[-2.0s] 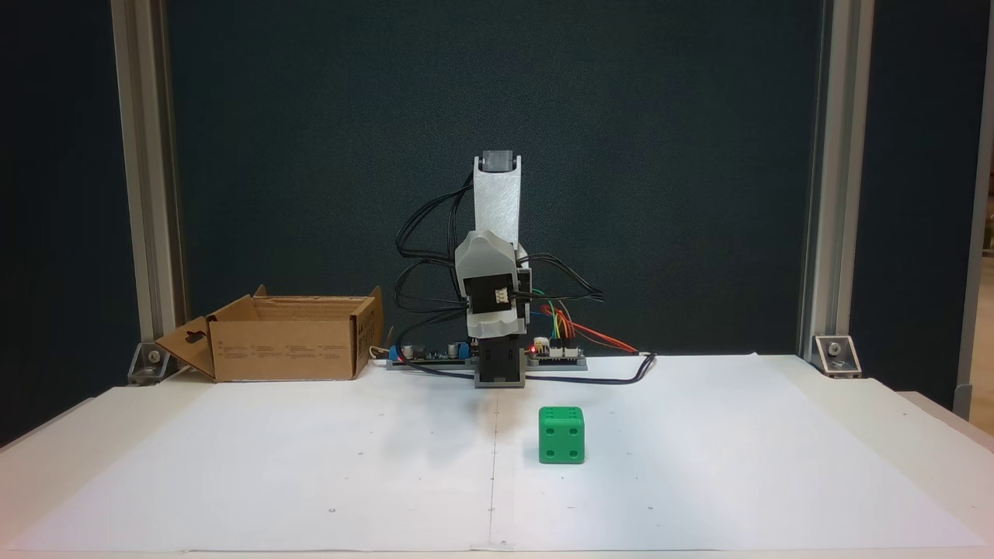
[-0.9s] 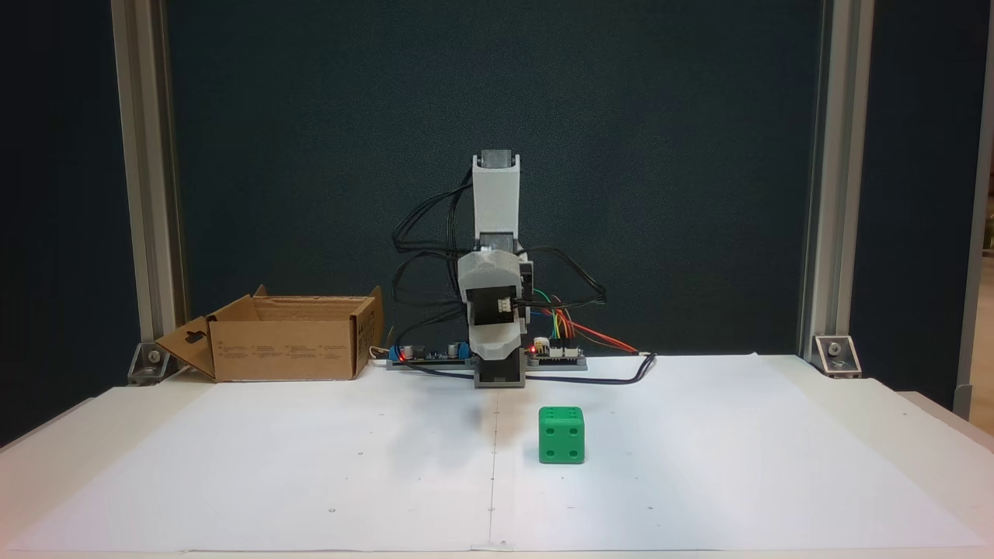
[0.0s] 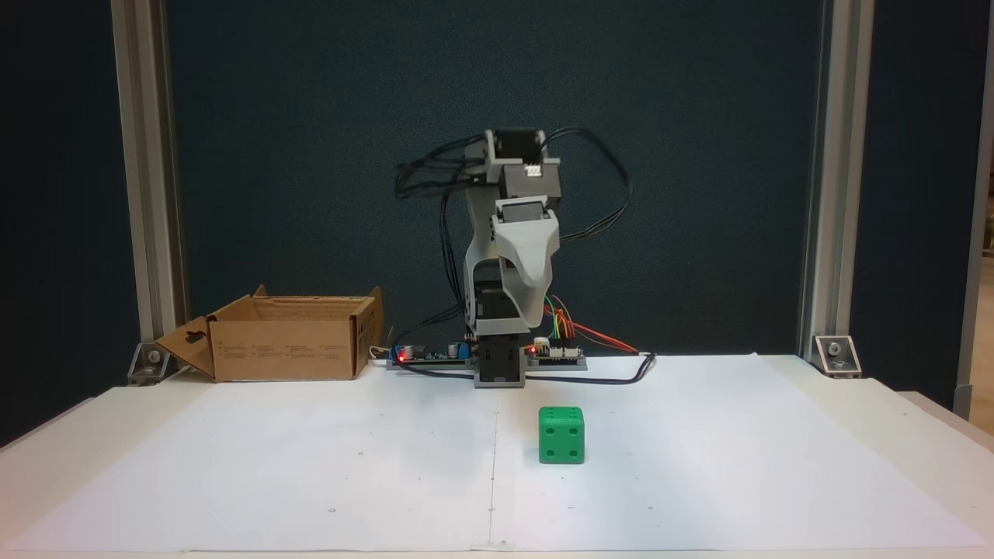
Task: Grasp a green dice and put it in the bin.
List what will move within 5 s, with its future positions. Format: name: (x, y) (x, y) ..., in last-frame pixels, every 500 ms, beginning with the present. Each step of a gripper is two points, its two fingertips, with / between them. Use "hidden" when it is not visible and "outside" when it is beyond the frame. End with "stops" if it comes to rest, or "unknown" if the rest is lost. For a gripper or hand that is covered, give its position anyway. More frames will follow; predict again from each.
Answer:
gripper: (536, 295)/(537, 321) (539, 370)/(543, 352) (565, 386)/(564, 366) (575, 414)/(573, 393) (571, 423)/(569, 400) (562, 423)/(564, 400) (562, 433)/(564, 411) (561, 440)/(564, 420) (559, 453)/(562, 430) (558, 463)/(561, 437) (558, 473)/(561, 445)

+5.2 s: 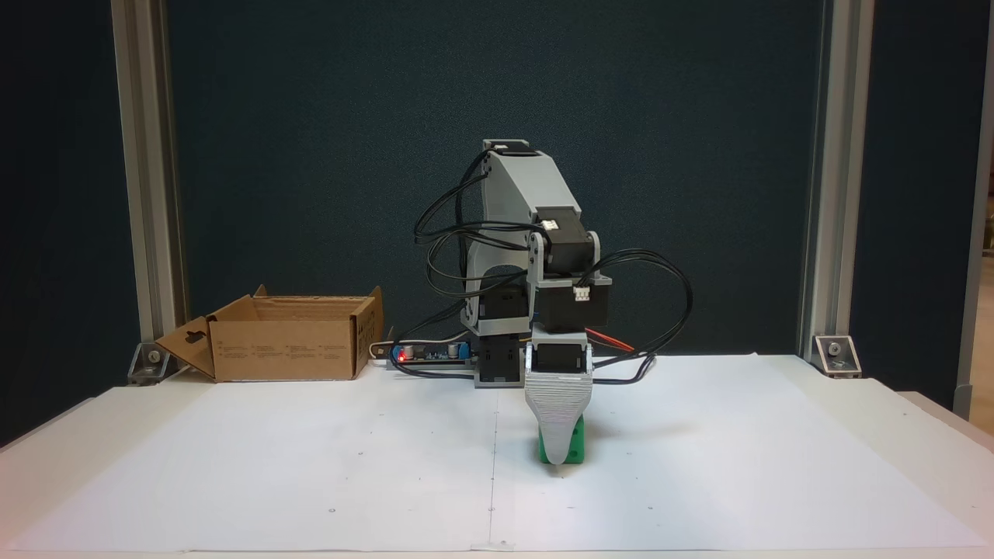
green dice: (561, 435) (561, 435) (554, 433) (551, 267) (442, 270) (333, 272) (290, 281) (292, 290) hidden hidden hidden
gripper: (558, 474)/(561, 447) (557, 472)/(560, 450) (550, 467)/(554, 454) (549, 309)/(553, 307) (457, 262)/(476, 267) (259, 300)/(290, 302) (276, 279)/(303, 283) (268, 302)/(293, 306) (260, 313)/(291, 317) (202, 262)/(257, 279) (359, 223)/(400, 257)

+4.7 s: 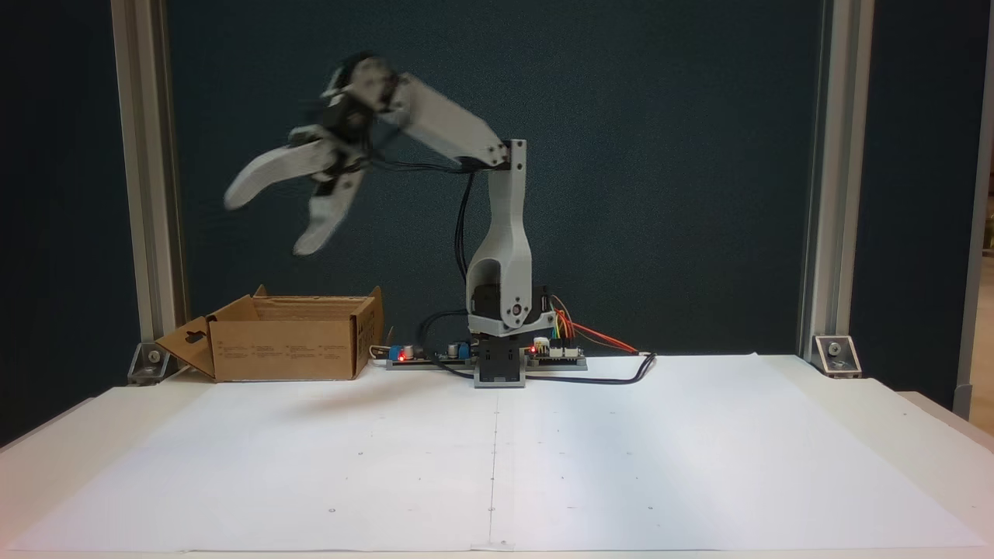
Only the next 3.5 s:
gripper: (207, 215)/(270, 246) (490, 266)/(500, 299) (478, 341)/(491, 376) (507, 282)/(515, 342) (505, 199)/(515, 267) (495, 205)/(504, 273) (485, 219)/(494, 286) (488, 219)/(497, 286)

